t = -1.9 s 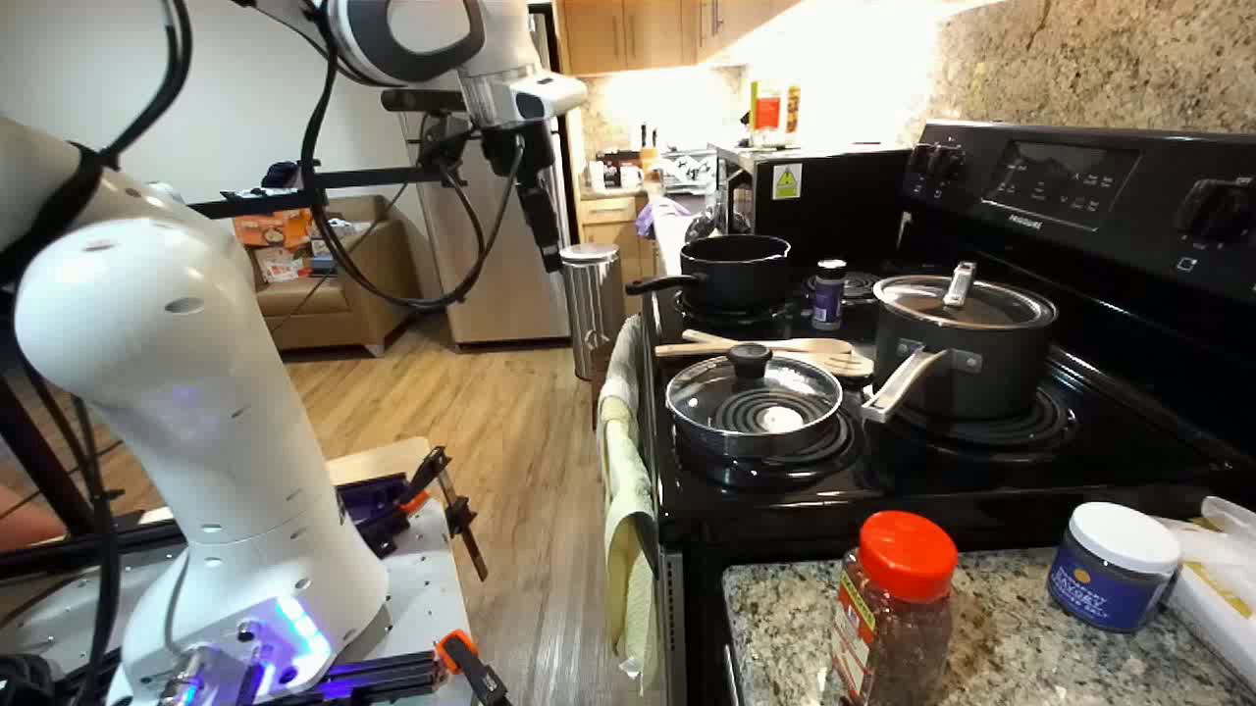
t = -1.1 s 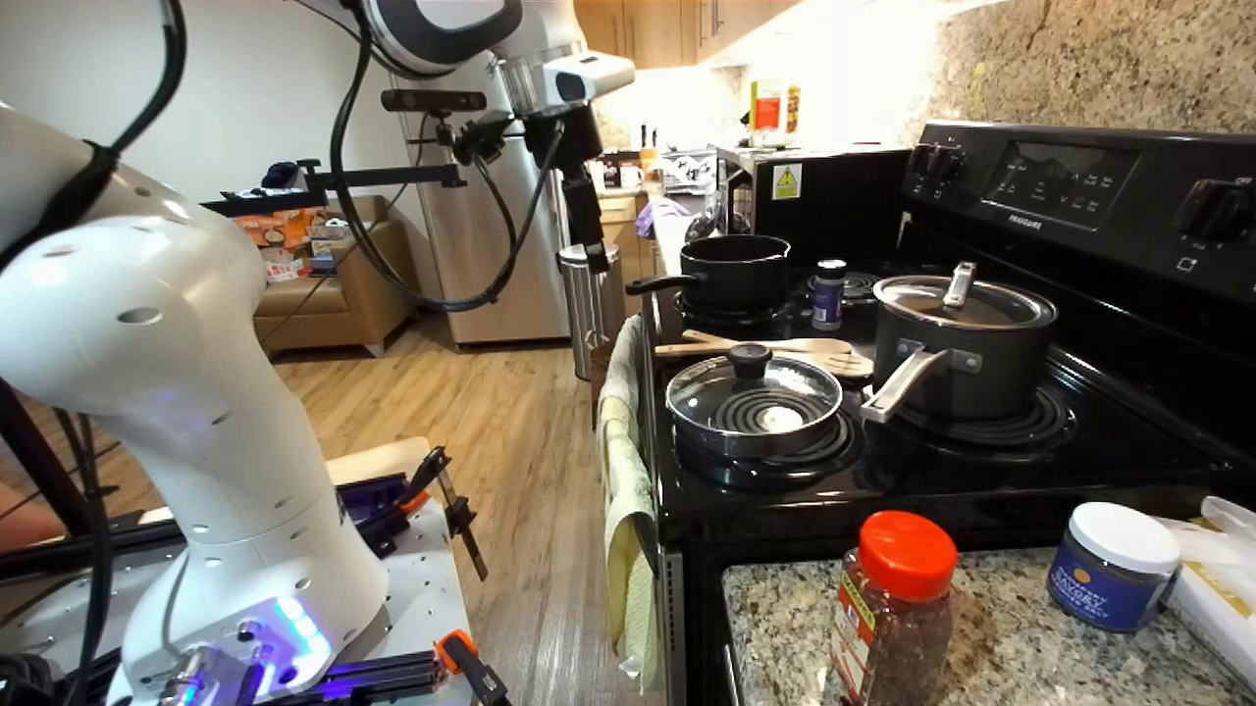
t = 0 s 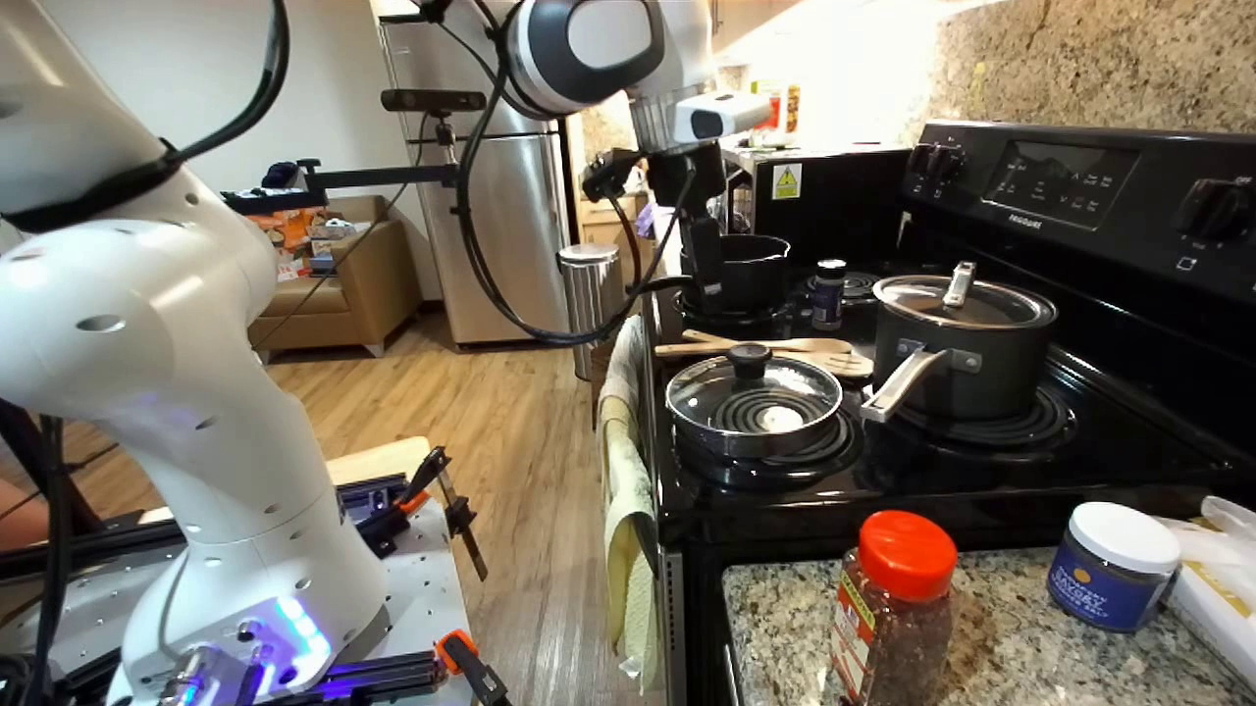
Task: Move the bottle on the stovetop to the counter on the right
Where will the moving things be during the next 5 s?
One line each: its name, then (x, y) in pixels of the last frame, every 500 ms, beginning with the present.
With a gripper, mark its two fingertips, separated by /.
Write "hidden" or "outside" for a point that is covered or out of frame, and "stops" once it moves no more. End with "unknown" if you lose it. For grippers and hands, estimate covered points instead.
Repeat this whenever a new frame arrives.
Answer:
gripper: (715, 312)/(704, 286) (742, 331)/(728, 300) (742, 331)/(728, 300) (755, 303)/(731, 279) (786, 277)/(753, 261) (801, 275)/(766, 260) (828, 261)/(781, 250) (835, 266)/(784, 254) (844, 277)/(791, 268) (852, 280)/(802, 275) (845, 286)/(816, 283)

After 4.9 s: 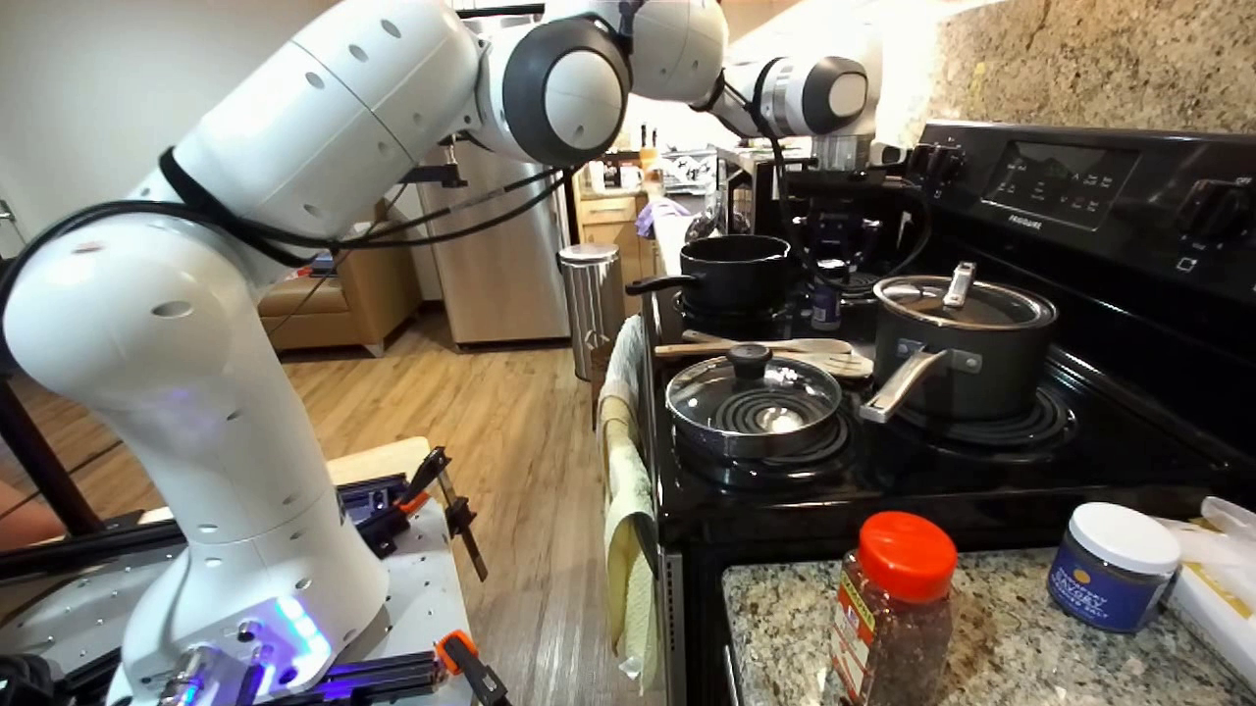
small spice bottle with blue label: (828, 296) (843, 278) (875, 227) (890, 224) (890, 219) (890, 215) (889, 210) (879, 190) (909, 188) (969, 226) (990, 236)
gripper: (845, 286)/(814, 283) (858, 271)/(828, 269) (893, 215)/(861, 214) (908, 214)/(878, 210) (896, 197)/(865, 194) (896, 199)/(866, 196) (900, 198)/(876, 191) (884, 180)/(865, 169) (921, 166)/(904, 154) (969, 217)/(963, 197) (970, 222)/(967, 200)

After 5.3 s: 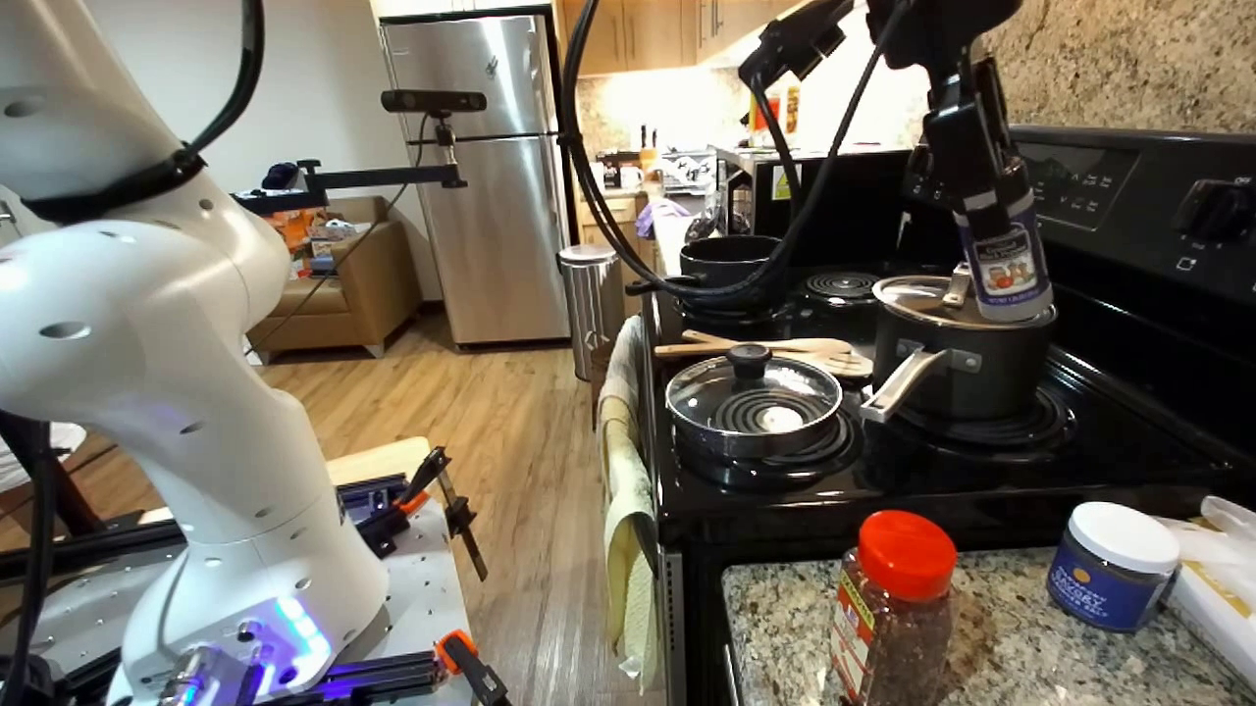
small spice bottle with blue label: (1001, 241) (1024, 347) (1038, 410) (1051, 487) (1054, 559) hidden hidden hidden hidden hidden hidden
gripper: (992, 233)/(996, 206) (1033, 363)/(1067, 319) (1012, 401)/(1049, 356) (1021, 479)/(1078, 434) (995, 600)/(1069, 563) (964, 694)/(1042, 671) outside outside outside outside outside

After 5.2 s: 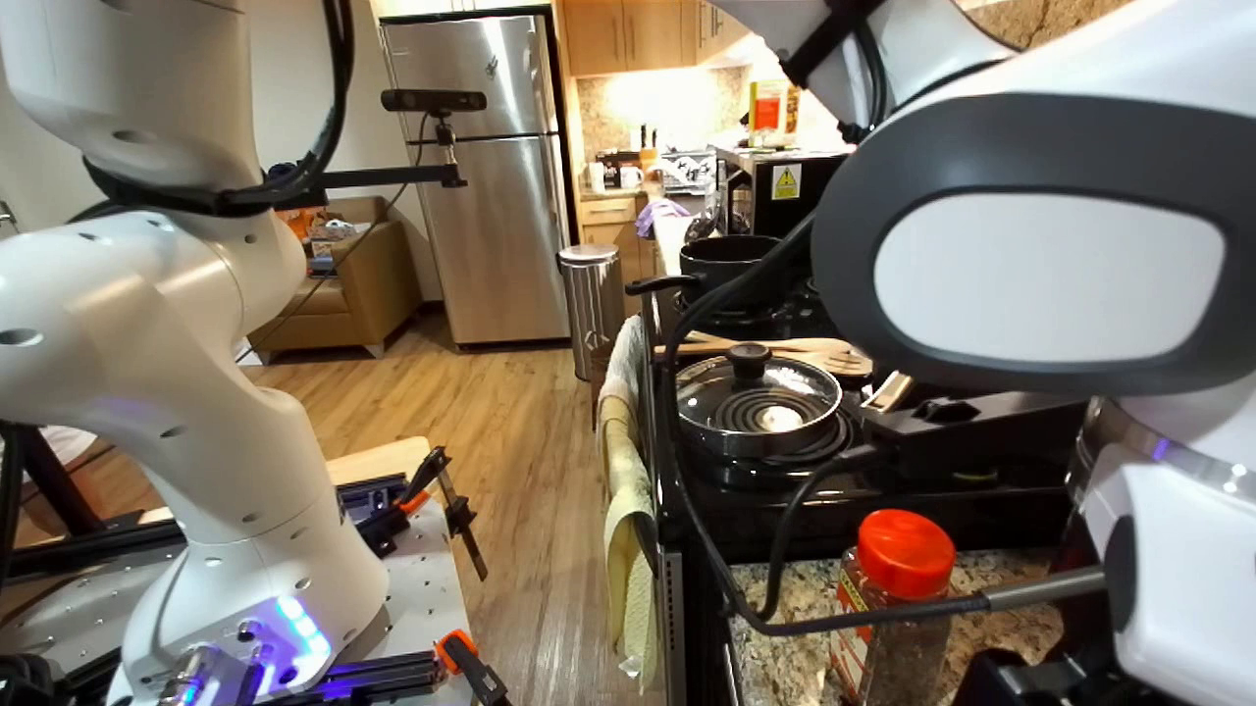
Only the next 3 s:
gripper: outside (1174, 639)/outside (1063, 359)/(1168, 279) (819, 248)/(866, 205) (756, 244)/(788, 205) (774, 220)/(794, 185) (811, 159)/(788, 150)

